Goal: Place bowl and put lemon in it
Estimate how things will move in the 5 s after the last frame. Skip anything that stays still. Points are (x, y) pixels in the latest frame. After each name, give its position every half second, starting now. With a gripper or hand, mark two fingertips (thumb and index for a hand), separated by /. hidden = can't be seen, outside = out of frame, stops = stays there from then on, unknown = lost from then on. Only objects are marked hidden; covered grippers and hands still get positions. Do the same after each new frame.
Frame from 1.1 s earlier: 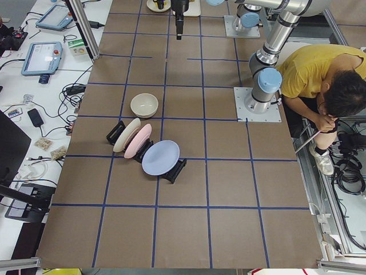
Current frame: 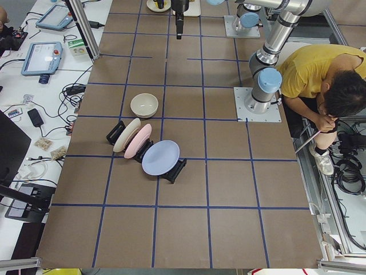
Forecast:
cream bowl: (144, 105) (144, 105) (144, 105) (144, 105) (144, 105) (144, 105) (144, 105) (144, 104) (144, 103) (147, 87) (151, 68)
right gripper: (179, 40)/(180, 36) (179, 40)/(180, 36) (179, 40)/(180, 36) (167, 61)/(168, 57) (152, 87)/(154, 83) (142, 107)/(144, 103) (140, 116)/(142, 111) (140, 117)/(141, 112) (141, 114)/(142, 111) (145, 98)/(146, 95) (151, 78)/(152, 75)
hand on the left: (335, 120)/(333, 126) (334, 119)/(333, 125) (333, 119)/(334, 124) (331, 108)/(330, 114) (328, 96)/(326, 102) (326, 85)/(323, 91) (326, 77)/(324, 82) outside outside outside outside
hand on the right: (331, 116)/(335, 119) (331, 113)/(337, 116) (332, 109)/(338, 113) (331, 100)/(337, 104) (328, 89)/(335, 93) (327, 80)/(333, 84) (326, 73)/(332, 76) outside outside outside outside

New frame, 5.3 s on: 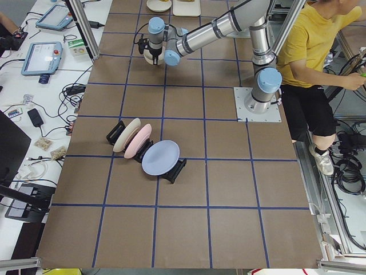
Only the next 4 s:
cream bowl: (154, 55) (161, 53) stops
yellow lemon: hidden (164, 1) hidden hidden (160, 37) (161, 45) (161, 52) stops
left gripper: outside (164, 3)/(165, 0) outside outside (159, 40)/(161, 35) (159, 48)/(161, 43) (159, 55)/(161, 49) (158, 51)/(160, 44) (157, 35)/(160, 28)
right gripper: (155, 65)/(156, 62) (162, 62)/(163, 59) (160, 61)/(161, 57) (162, 59)/(163, 55) (172, 54)/(172, 50) stops
hand on the left: (364, 77)/(365, 82) (359, 80)/(360, 84) (357, 80)/(358, 84) (355, 80)/(357, 84) (354, 82)/(356, 87) (360, 83)/(361, 90) (365, 84)/(365, 92) outside outside

